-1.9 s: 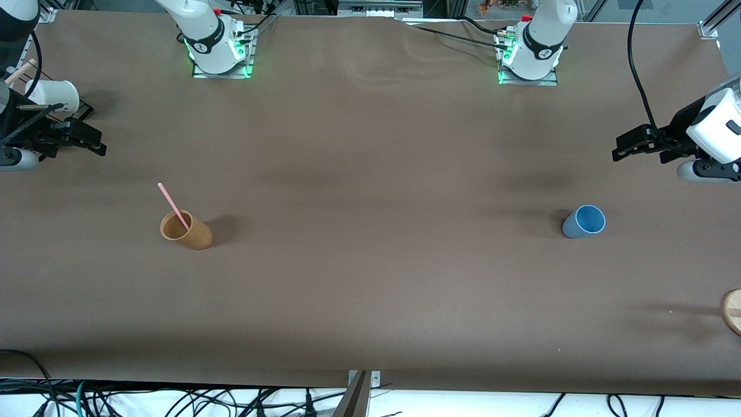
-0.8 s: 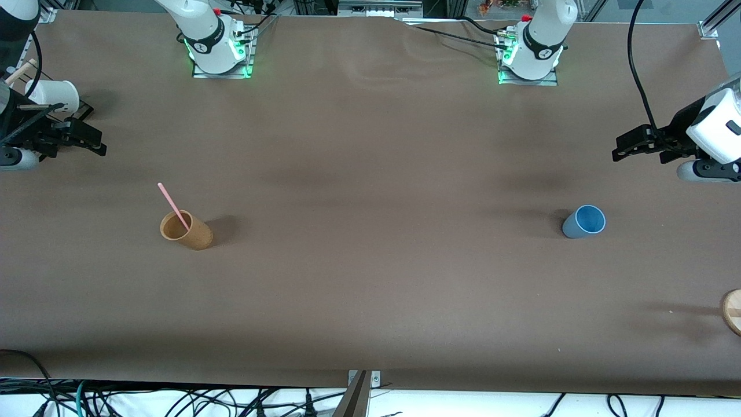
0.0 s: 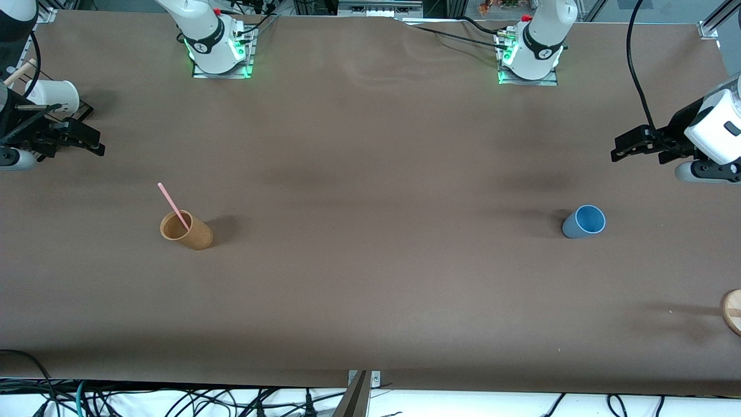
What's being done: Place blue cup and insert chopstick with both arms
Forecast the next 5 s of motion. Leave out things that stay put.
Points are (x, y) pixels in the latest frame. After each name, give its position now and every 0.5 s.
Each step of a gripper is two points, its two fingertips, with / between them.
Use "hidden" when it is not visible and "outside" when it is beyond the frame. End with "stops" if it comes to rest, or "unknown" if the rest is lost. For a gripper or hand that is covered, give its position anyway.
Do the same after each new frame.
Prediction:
robot's left gripper: (614, 157)/(658, 159) (612, 158)/(656, 160) (612, 158)/(655, 161) (602, 170)/(643, 172) (617, 202)/(657, 206) (607, 214)/(644, 221) (603, 212)/(637, 217) (600, 214)/(634, 219) (592, 219)/(624, 223) (595, 222)/(610, 224) (600, 223)/(602, 223)

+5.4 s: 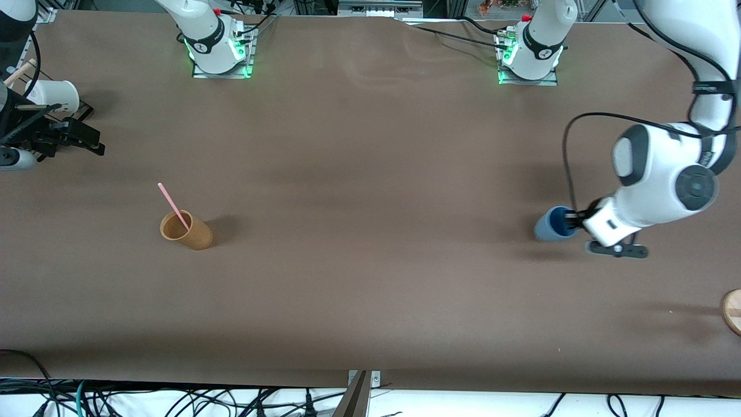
blue cup: (556, 224) (467, 219) hidden hidden (348, 213) stops
robot's left gripper: (571, 226)/(573, 226) (478, 218)/(480, 218) (398, 210)/(400, 210) (367, 207)/(369, 206) (358, 209)/(363, 208) (345, 214)/(371, 207) (364, 220)/(399, 212) (416, 222)/(455, 215) (483, 216)/(524, 215) (548, 212)/(589, 214) (601, 195)/(645, 198)

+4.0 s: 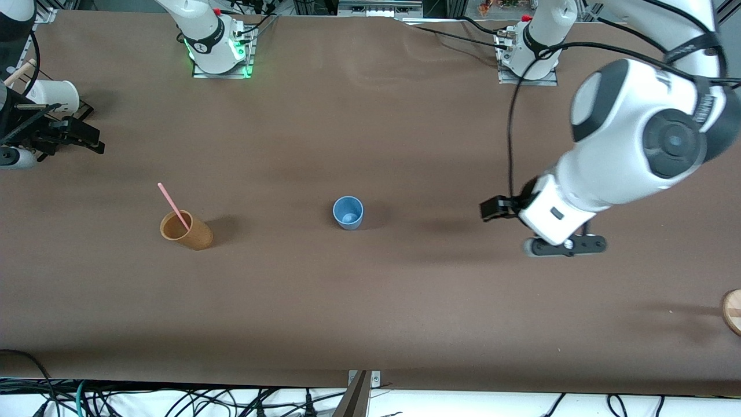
pink chopstick: (178, 212) (178, 212) (178, 212) (178, 212) (178, 212) (179, 212) (173, 208) (176, 192) (223, 175) (294, 171) (334, 180)
robot's left gripper: (486, 216)/(528, 215) (552, 211)/(593, 213) (604, 193)/(648, 197) (636, 179)/(681, 181) (640, 158)/(685, 161) (623, 144)/(669, 151) (619, 143)/(664, 150) (620, 145)/(665, 152) stops
robot's right gripper: (56, 151)/(101, 150) (56, 151)/(101, 150) (59, 152)/(104, 150) (99, 184)/(138, 183) (143, 201)/(176, 198) (170, 201)/(177, 201) (168, 199)/(171, 199) (149, 175)/(153, 174) (213, 154)/(216, 153) (301, 151)/(304, 151) (329, 163)/(332, 163)

